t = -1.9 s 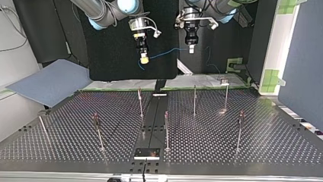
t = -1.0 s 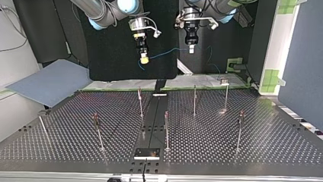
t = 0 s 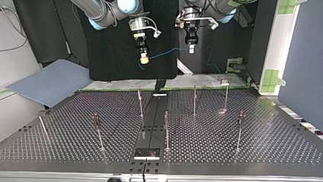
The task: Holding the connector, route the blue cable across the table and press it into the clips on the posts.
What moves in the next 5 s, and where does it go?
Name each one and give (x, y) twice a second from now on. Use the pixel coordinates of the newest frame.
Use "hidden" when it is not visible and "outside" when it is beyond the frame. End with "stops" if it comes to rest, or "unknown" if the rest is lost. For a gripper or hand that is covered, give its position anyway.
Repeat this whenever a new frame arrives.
blue cable: (182, 49) (182, 49) (182, 49) (182, 49) (182, 49) (182, 49) (182, 48) (183, 48) (183, 49) (188, 52) (196, 57)
robot's left gripper: (190, 52) (190, 52) (190, 52) (190, 52) (190, 52) (190, 52) (190, 52) (199, 48) (199, 48) (204, 53) (210, 64)
robot's right gripper: (145, 60) (145, 60) (145, 60) (145, 60) (145, 60) (146, 57) (146, 55) (146, 55) (146, 55) (152, 64) (160, 70)

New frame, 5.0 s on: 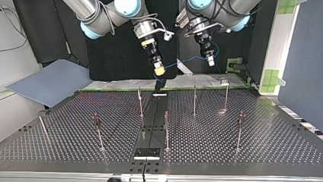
blue cable: (196, 57) (204, 62) (213, 67) (215, 76) (220, 85) (224, 93) (227, 101) (229, 103) (231, 108) (233, 110) (231, 114)
robot's left gripper: (210, 64) (217, 66) (230, 71) (230, 75) (237, 86) (250, 97) (250, 108) (256, 113) (259, 120) (266, 126) (262, 136)
robot's right gripper: (160, 70) (174, 71) (179, 79) (183, 87) (185, 95) (189, 104) (193, 102) (194, 107) (197, 110) (192, 114) (187, 122)

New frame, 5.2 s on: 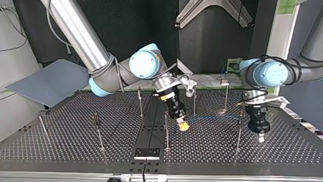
robot's left gripper: (261, 140) (262, 139) (267, 131) (265, 120) (257, 109) (257, 106) (251, 101) (230, 105) (229, 107) (227, 114) (225, 123)
robot's right gripper: (185, 123) (182, 124) (185, 122) (188, 118) (188, 118) (188, 116) (186, 117) stops

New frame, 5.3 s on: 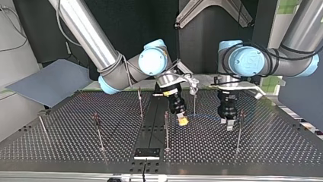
blue cable: (231, 117) (231, 116) (230, 110) (228, 102) (226, 97) (223, 93) (222, 93) (221, 93) (221, 95) (222, 96) (222, 99)
robot's left gripper: (226, 125) (230, 125) (230, 117) (221, 104) (214, 95) (211, 84) (208, 82) (206, 84) (204, 88) (205, 91) (207, 99)
robot's right gripper: (184, 118) (184, 118) (185, 116) (182, 111) (180, 102) (177, 94) (175, 88) (173, 87) (170, 91) (169, 94) (166, 95)

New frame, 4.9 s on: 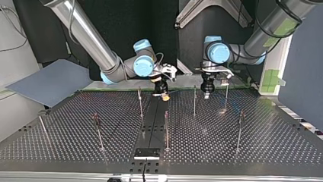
robot's left gripper: (206, 97) (207, 104) (209, 111) (211, 110) (213, 102) (207, 92) (206, 81) (194, 81) (178, 83) (181, 91) (182, 90)
robot's right gripper: (167, 95) (164, 98) (159, 101) (158, 101) (157, 101) (157, 101) (157, 100) (155, 101) stops

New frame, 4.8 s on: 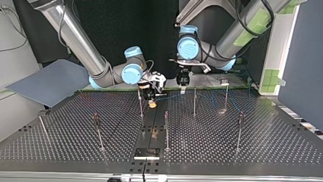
blue cable: (219, 100) (219, 100) (219, 100) (219, 100) (218, 99) (217, 98) (213, 97) (209, 95) (204, 93) (201, 94) (201, 99)
robot's left gripper: (181, 90) (182, 95) (182, 97) (184, 98) (184, 99) (184, 99) (186, 100) (183, 101) (177, 98) (172, 101) (179, 113)
robot's right gripper: (154, 102) (154, 102) (153, 102) (153, 102) (153, 102) (152, 102) (149, 110) (141, 108) (134, 102) (126, 107) (128, 107)

